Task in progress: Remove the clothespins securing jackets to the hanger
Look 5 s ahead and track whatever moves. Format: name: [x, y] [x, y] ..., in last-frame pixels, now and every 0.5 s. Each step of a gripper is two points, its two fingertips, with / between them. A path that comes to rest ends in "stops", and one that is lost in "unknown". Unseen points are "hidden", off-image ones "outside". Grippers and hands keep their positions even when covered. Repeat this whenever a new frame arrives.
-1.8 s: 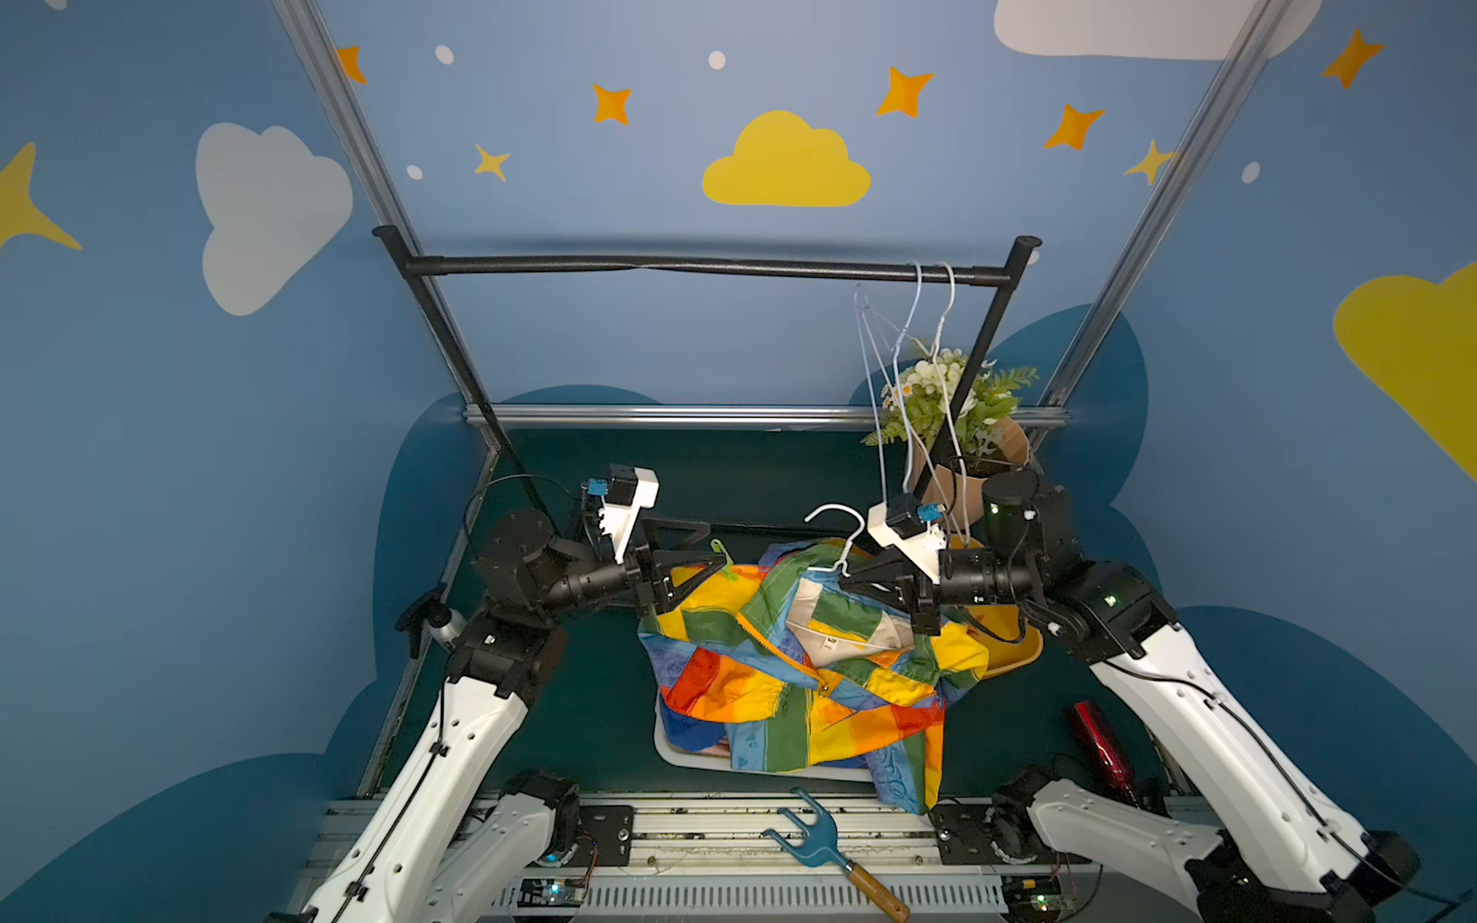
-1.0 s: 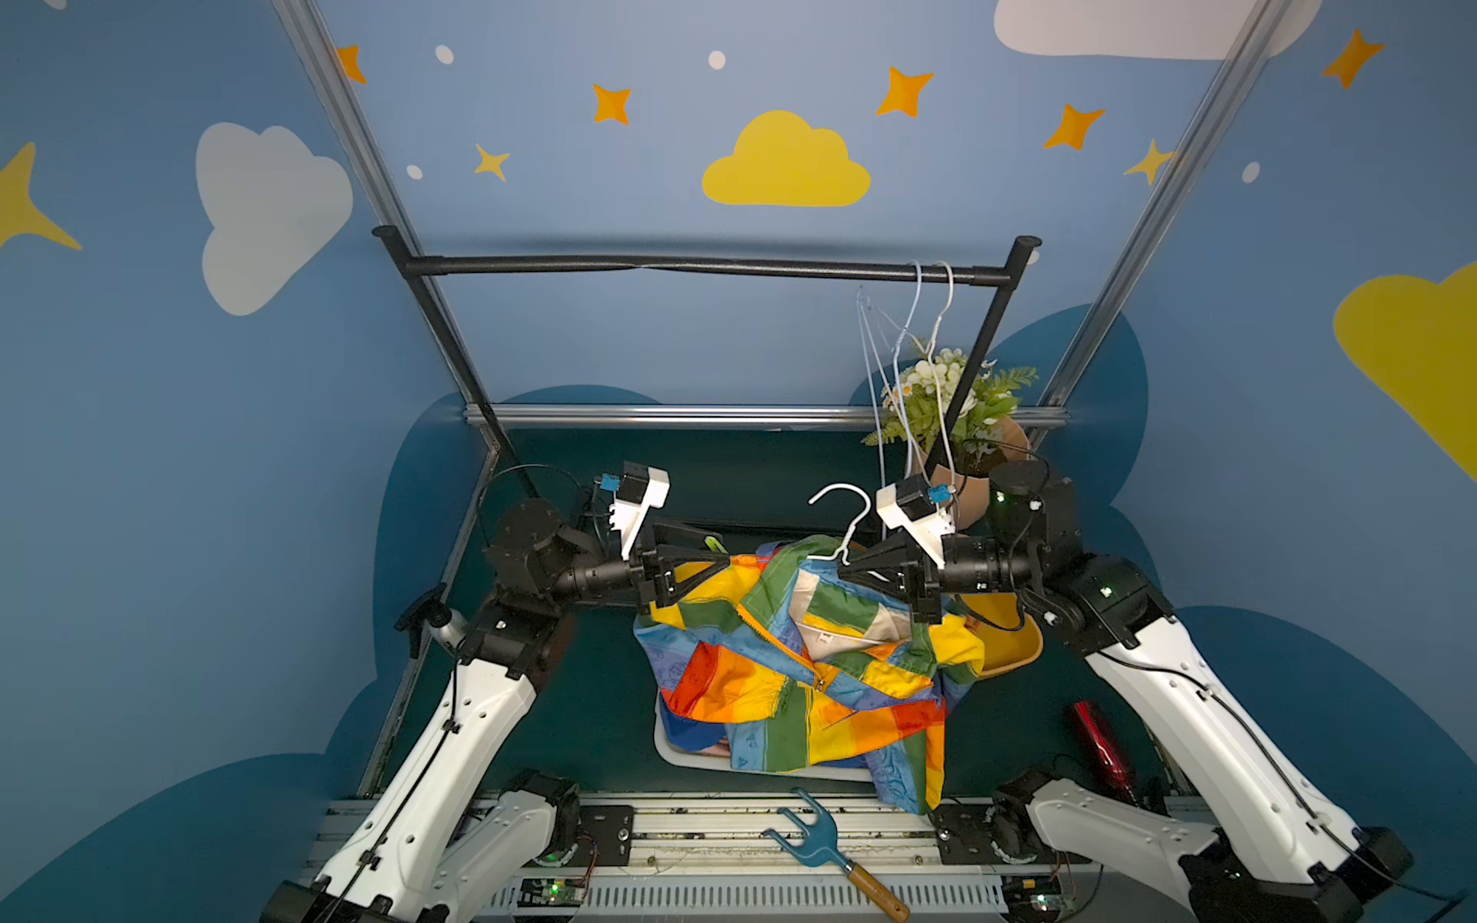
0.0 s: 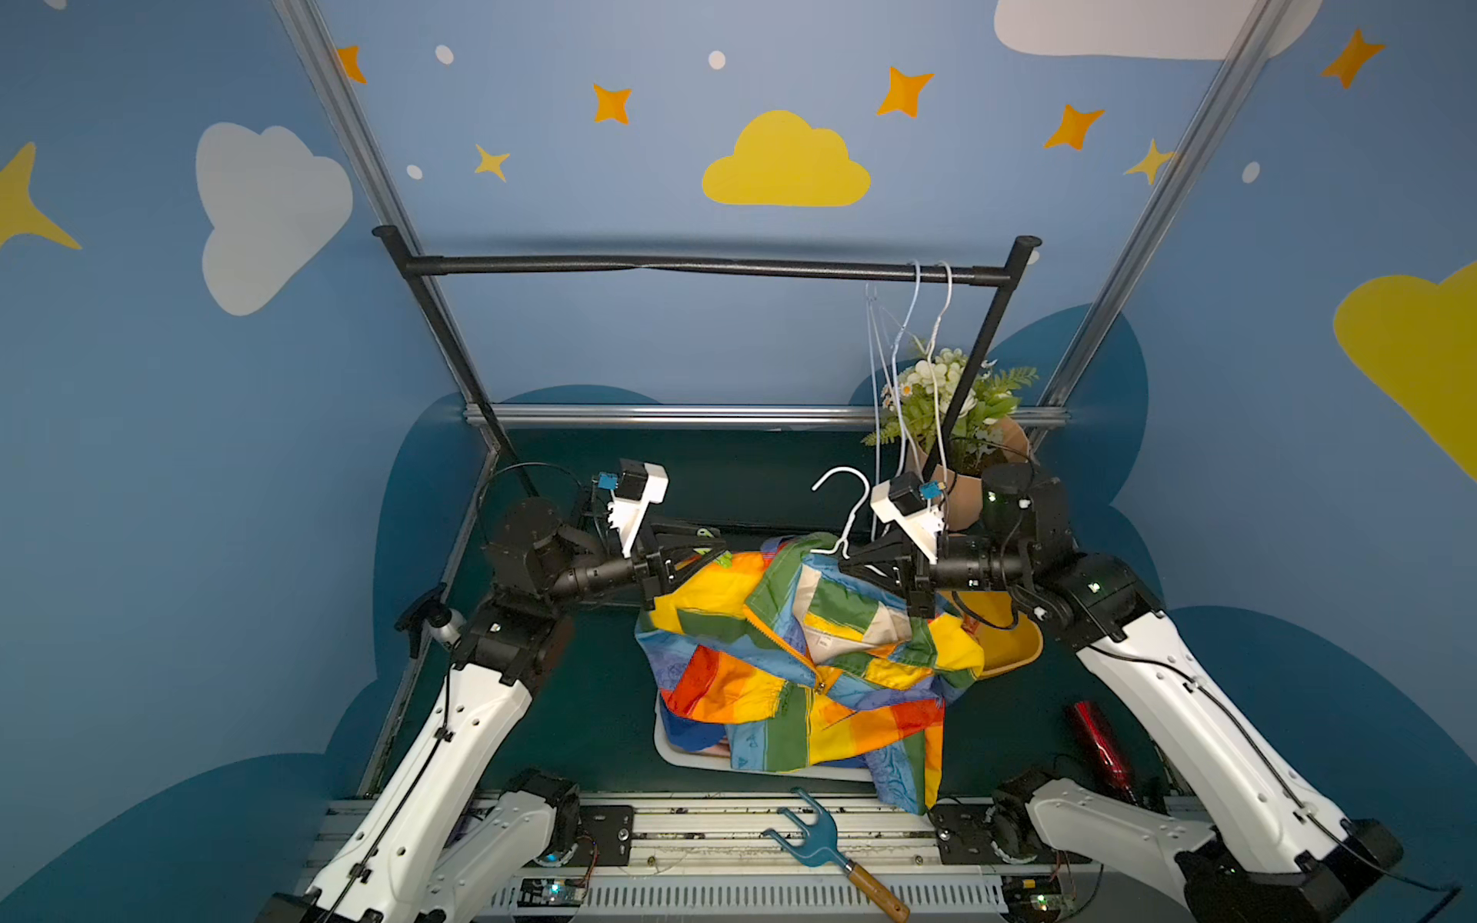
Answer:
green clothespin: [711, 542] [768, 579] hidden hidden hidden hidden hidden hidden hidden hidden hidden
multicolored patchwork jacket: [808, 660] [812, 653] [801, 628] [804, 624] [811, 615] [812, 604] [814, 606] [825, 635] [826, 643] [826, 644] [815, 632]
white wire hanger: [833, 577] [826, 563] [819, 535] [821, 538] [825, 540] [833, 527] [837, 520] [822, 555] [813, 565] [814, 567] [824, 577]
robot's left gripper: [720, 536]/[723, 544] [782, 577]/[786, 589] [955, 686]/[962, 698] [991, 589]/[999, 596] [976, 607]/[1003, 632] [985, 605]/[1032, 649] [953, 712]/[993, 789] [752, 552]/[817, 589] [732, 531]/[787, 549] [747, 525]/[748, 526] [701, 502]/[701, 502]
robot's right gripper: [841, 564]/[841, 563] [828, 545]/[828, 545] [820, 516]/[821, 515] [823, 523]/[824, 523] [826, 526]/[826, 526] [833, 517]/[833, 517] [842, 501]/[842, 500] [825, 543]/[825, 543] [813, 554]/[813, 553] [813, 564]/[814, 563] [834, 597]/[835, 596]

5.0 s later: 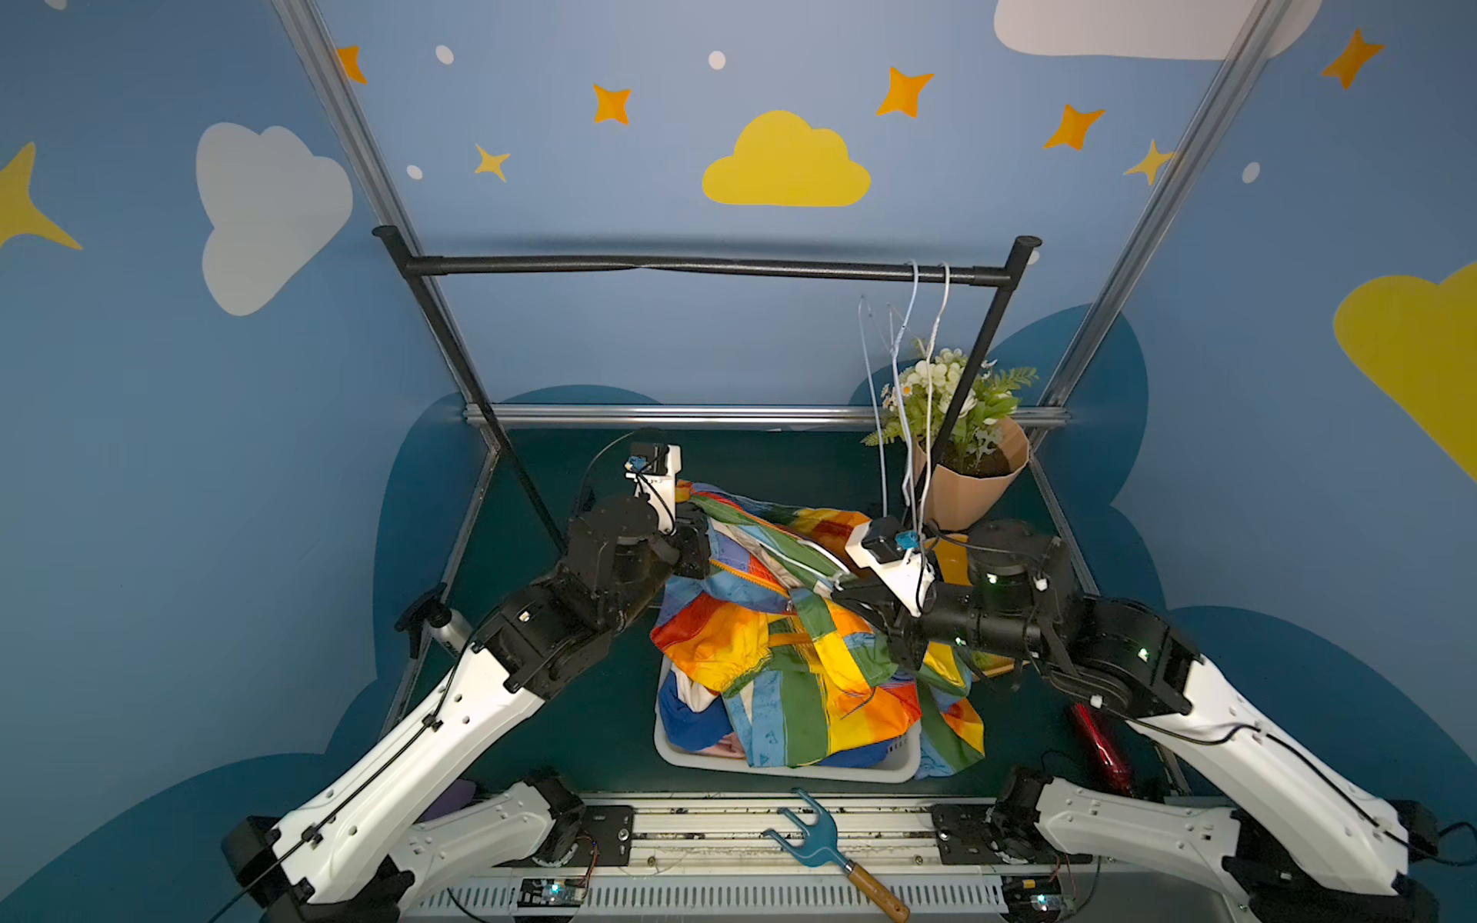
white wire hanger: [824, 577] [833, 586] [839, 588] [836, 562] [821, 463] [818, 377] [820, 392] [807, 409] stops
robot's left gripper: [701, 502]/[701, 502] [709, 508]/[710, 508] [702, 496]/[703, 496] [712, 517]/[713, 517] [733, 539]/[733, 539] [721, 557]/[721, 557] [713, 558]/[713, 558] [711, 549]/[712, 549] [703, 526]/[703, 526] [711, 528]/[712, 528] [732, 534]/[732, 535]
robot's right gripper: [834, 597]/[835, 596] [856, 600]/[856, 599] [855, 616]/[855, 615] [851, 604]/[851, 604] [811, 473]/[811, 473] [821, 340]/[822, 340] [815, 352]/[816, 352] [769, 426]/[828, 388] [818, 649]/[853, 578] [858, 709]/[895, 654] [855, 722]/[867, 707]

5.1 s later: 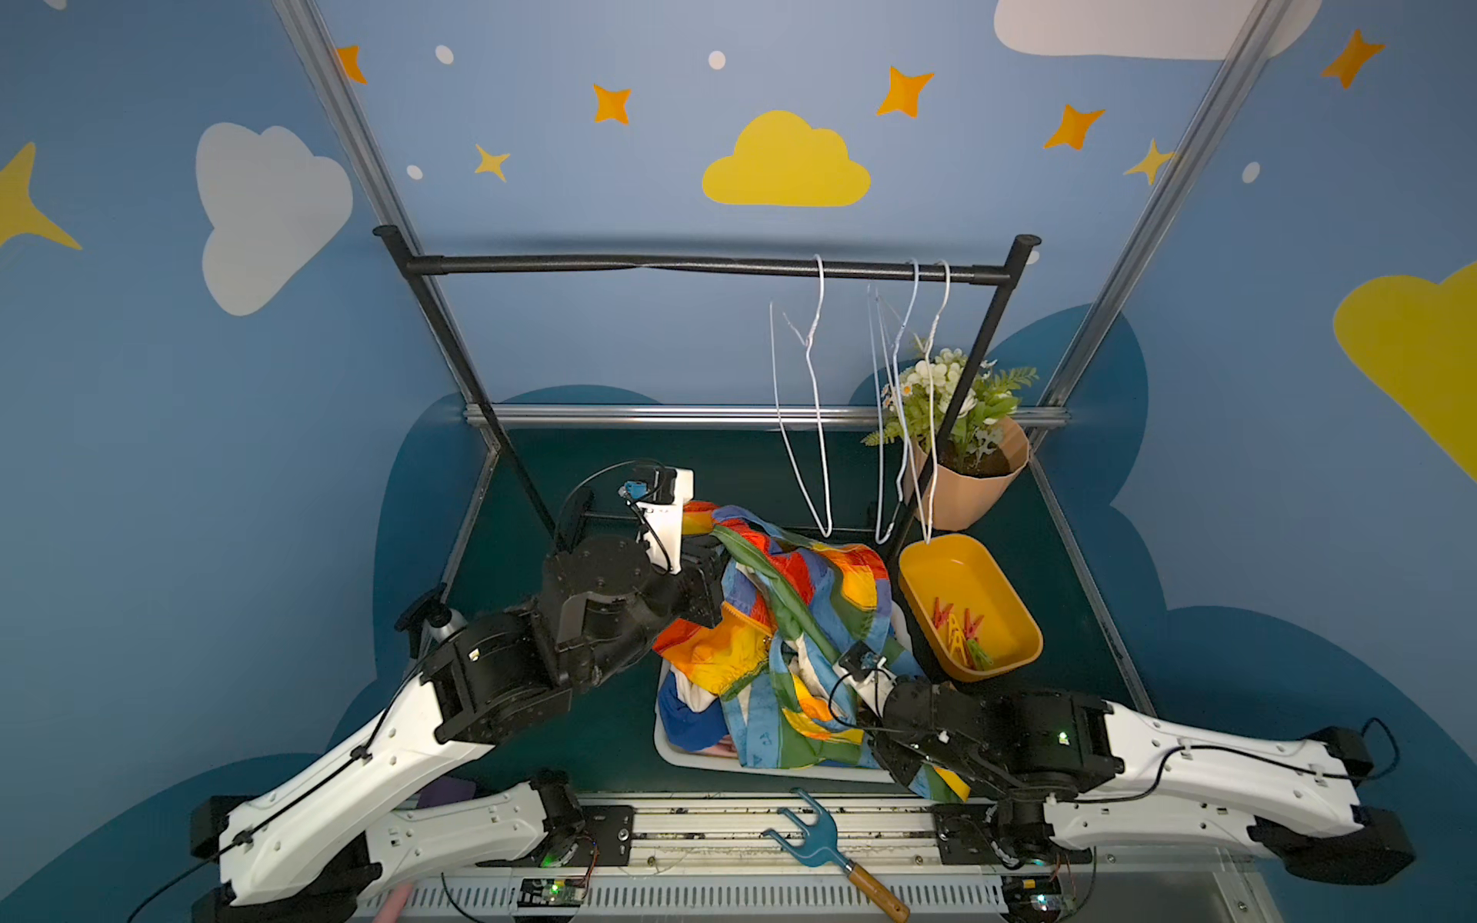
robot's left gripper: [733, 536]/[733, 536] [742, 557]/[743, 557] [765, 587]/[766, 587] [815, 654]/[815, 654] [810, 681]/[811, 681] [782, 684]/[810, 685] [763, 676]/[790, 673] stops
robot's right gripper: [856, 716]/[861, 709] [787, 649]/[788, 648] [765, 559]/[765, 559] [768, 536]/[768, 536] [775, 611]/[775, 611] [769, 621]/[803, 587] [840, 698]/[878, 661] [848, 755]/[866, 740] [823, 706]/[856, 683] [848, 732]/[889, 704] [833, 666]/[833, 666]

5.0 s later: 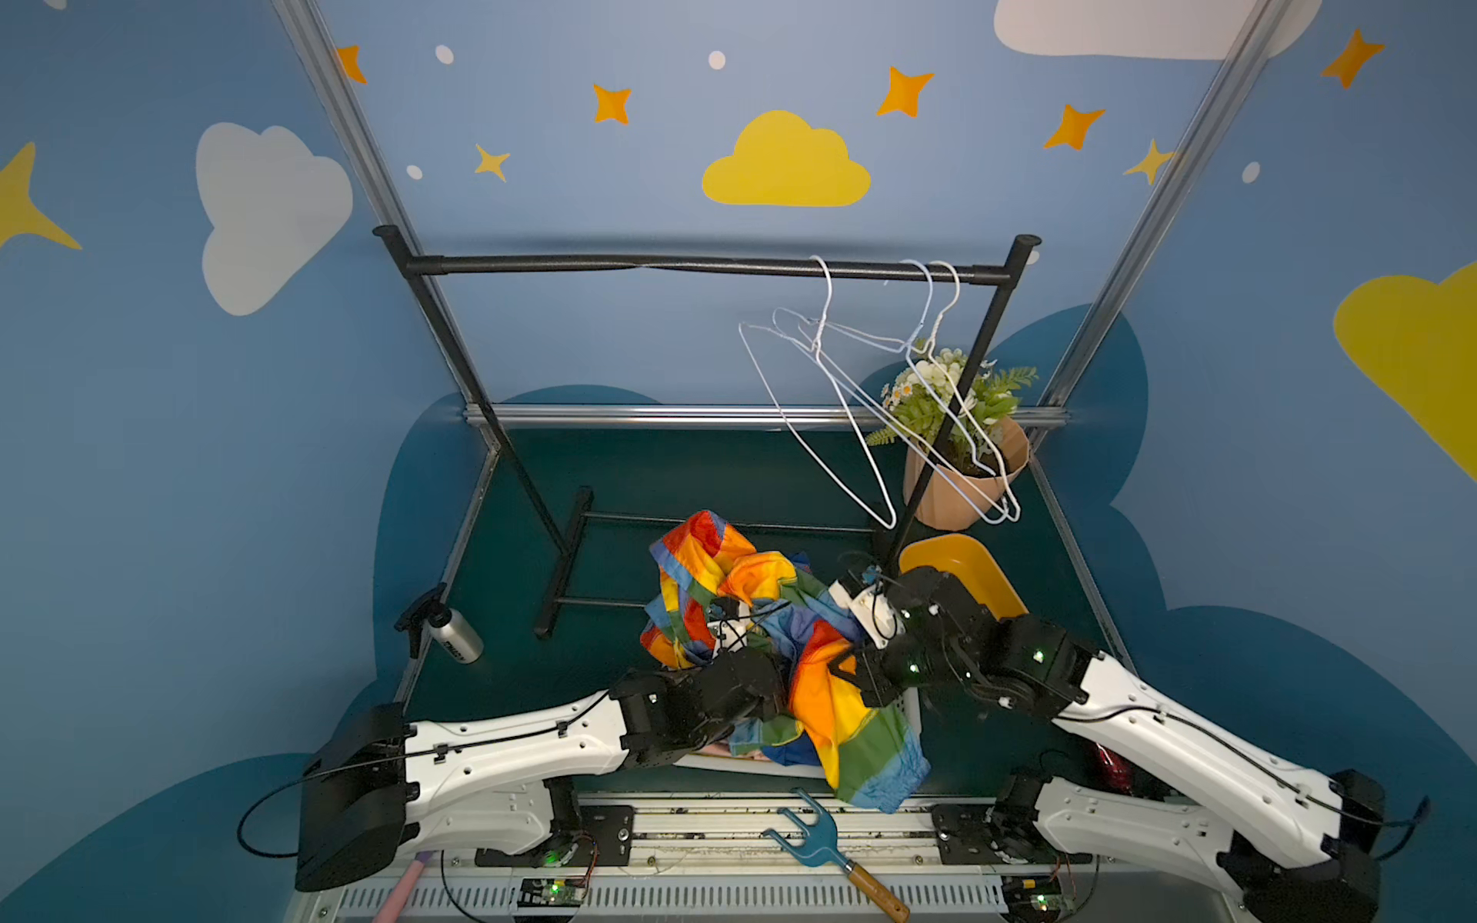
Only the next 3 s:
robot's left gripper: [760, 670]/[788, 667] [776, 680]/[803, 677] [763, 680]/[822, 674] [719, 680]/[785, 676] [656, 621]/[730, 626] [547, 597]/[616, 587] [543, 578]/[601, 568]
robot's right gripper: [833, 666]/[833, 666] [812, 645]/[812, 645] [818, 643]/[857, 618] [872, 609]/[920, 582] [926, 591]/[979, 580] [943, 580]/[990, 582] [941, 552]/[991, 555]

